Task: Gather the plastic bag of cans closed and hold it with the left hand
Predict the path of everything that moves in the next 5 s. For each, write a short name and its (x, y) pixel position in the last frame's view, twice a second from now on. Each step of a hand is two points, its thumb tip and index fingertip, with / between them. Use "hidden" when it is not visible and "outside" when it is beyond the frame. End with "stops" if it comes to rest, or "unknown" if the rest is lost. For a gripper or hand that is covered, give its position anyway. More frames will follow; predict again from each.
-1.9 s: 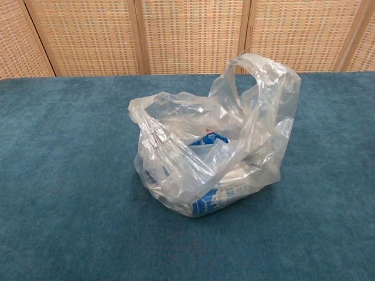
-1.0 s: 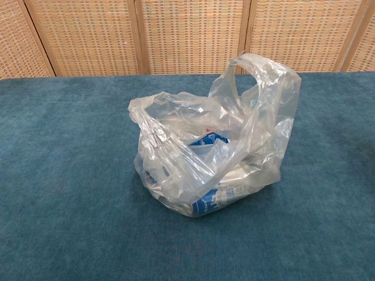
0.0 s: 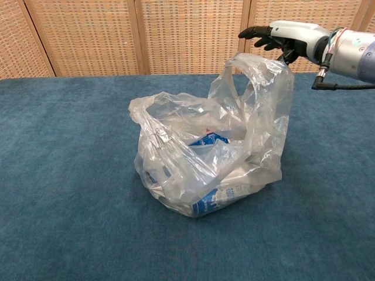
clear plastic bag of cans: (213, 143) (210, 143) (210, 144) (207, 149) (207, 148) (209, 143) (211, 137) (216, 135) (219, 134) (219, 132) (219, 130)
right robot hand: (258, 83)/(238, 36) (234, 78)/(223, 30) (218, 77)/(204, 25) (208, 110)/(191, 58) (190, 108)/(187, 60) (183, 80)/(193, 35) (204, 45)/(208, 13) (239, 39)/(229, 6) (257, 42)/(238, 3) (258, 36)/(239, 1) (257, 31)/(240, 0)

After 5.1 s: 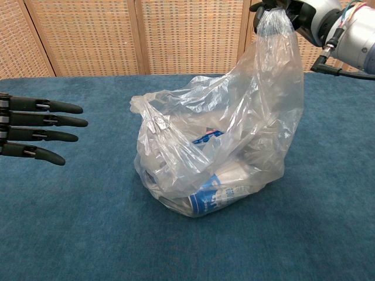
clear plastic bag of cans: (219, 129) (219, 129) (220, 128) (220, 126) (221, 126) (219, 125) (218, 119) (209, 105) (197, 91) (192, 88) (191, 88)
left robot hand: (7, 95)/(83, 110) (70, 99)/(138, 113) (110, 68)/(163, 103) (116, 49)/(176, 91) (130, 69)/(184, 109) (135, 33)/(201, 78) (107, 5)/(200, 30) (65, 0)/(159, 0) (50, 0)/(132, 0) (91, 0)/(144, 0) (117, 22)/(149, 0)
right robot hand: (257, 30)/(240, 0) (249, 29)/(233, 0) (241, 27)/(226, 0) (241, 26)/(226, 0) (243, 25)/(226, 0) (244, 34)/(228, 1) (243, 34)/(226, 0) (242, 20)/(225, 0) (242, 0)/(226, 0) outside outside

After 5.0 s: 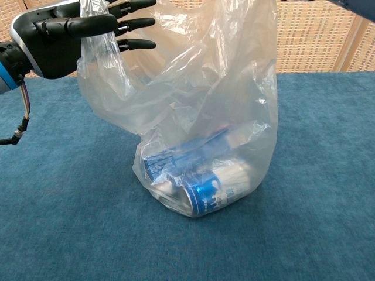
clear plastic bag of cans: (191, 88) (191, 88) (191, 92) (192, 95) (197, 102) (201, 104) (202, 105) (204, 107) (204, 105) (203, 99) (204, 98)
left robot hand: (117, 22)/(149, 0) (137, 15)/(170, 0) (165, 2)/(195, 0) (183, 0)/(212, 0) (206, 0)/(229, 0) (233, 1)/(247, 0) (252, 1)/(259, 0) (258, 3)/(264, 0) (262, 0)/(265, 0) (251, 0)/(254, 0) (249, 0)/(252, 0)

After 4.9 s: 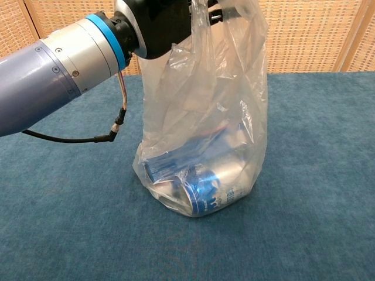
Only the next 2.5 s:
clear plastic bag of cans: (203, 99) (204, 96) (205, 88) (184, 83) (168, 79) (105, 50)
left robot hand: (249, 0)/(252, 0) (249, 0)/(252, 0) (237, 0)/(243, 0) outside outside outside

